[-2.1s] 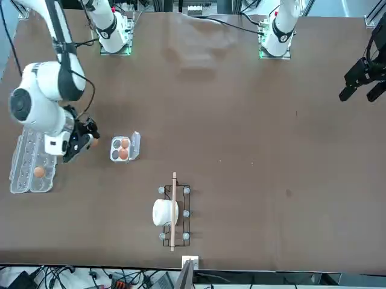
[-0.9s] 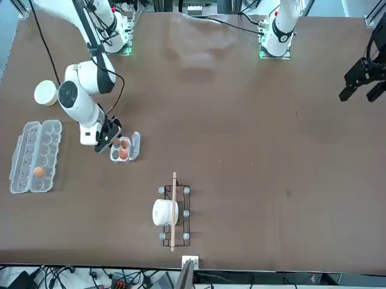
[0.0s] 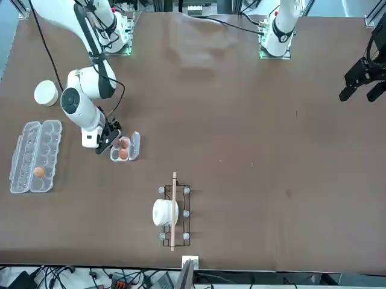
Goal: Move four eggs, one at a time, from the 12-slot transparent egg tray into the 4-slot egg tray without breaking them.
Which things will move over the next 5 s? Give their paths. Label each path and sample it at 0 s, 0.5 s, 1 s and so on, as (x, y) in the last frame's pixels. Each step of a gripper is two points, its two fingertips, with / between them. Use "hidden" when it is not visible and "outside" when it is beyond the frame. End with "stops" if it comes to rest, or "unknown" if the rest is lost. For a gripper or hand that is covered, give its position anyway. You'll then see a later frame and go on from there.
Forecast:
left gripper: (120, 138)/(113, 146) (122, 136)/(112, 148) (118, 135)/(107, 148) (92, 140)/(81, 157) (65, 146)/(54, 166) (48, 152)/(40, 174) (41, 156)/(35, 177) (43, 160)/(39, 180) (42, 160)/(38, 180) (43, 160)/(40, 179) (43, 163)/(40, 181)

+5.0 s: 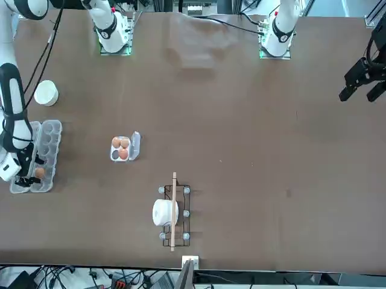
brown egg: (39, 172) (39, 172) (39, 172) (36, 169) (34, 160) (61, 153) (86, 153) (98, 152) (107, 152) (110, 152) (112, 153)
left gripper: (43, 163)/(40, 181) (42, 165)/(40, 179) (42, 166)/(39, 179) (39, 161)/(35, 176) (39, 152)/(33, 168) (66, 146)/(57, 160) (90, 147)/(81, 159) (103, 147)/(94, 157) (112, 147)/(104, 157) (115, 147)/(106, 157) (117, 148)/(109, 157)

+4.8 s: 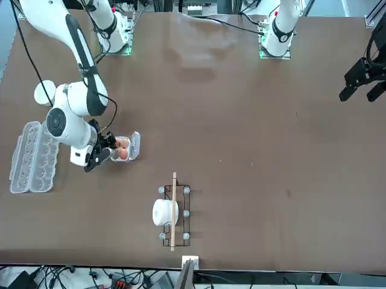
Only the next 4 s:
left gripper: (116, 148)/(107, 157) (119, 148)/(110, 158) (119, 148)/(111, 158) (120, 147)/(110, 159) (121, 146)/(110, 160) (119, 146)/(107, 159) (111, 144)/(97, 155) (97, 133)/(77, 139) (80, 124)/(58, 126)

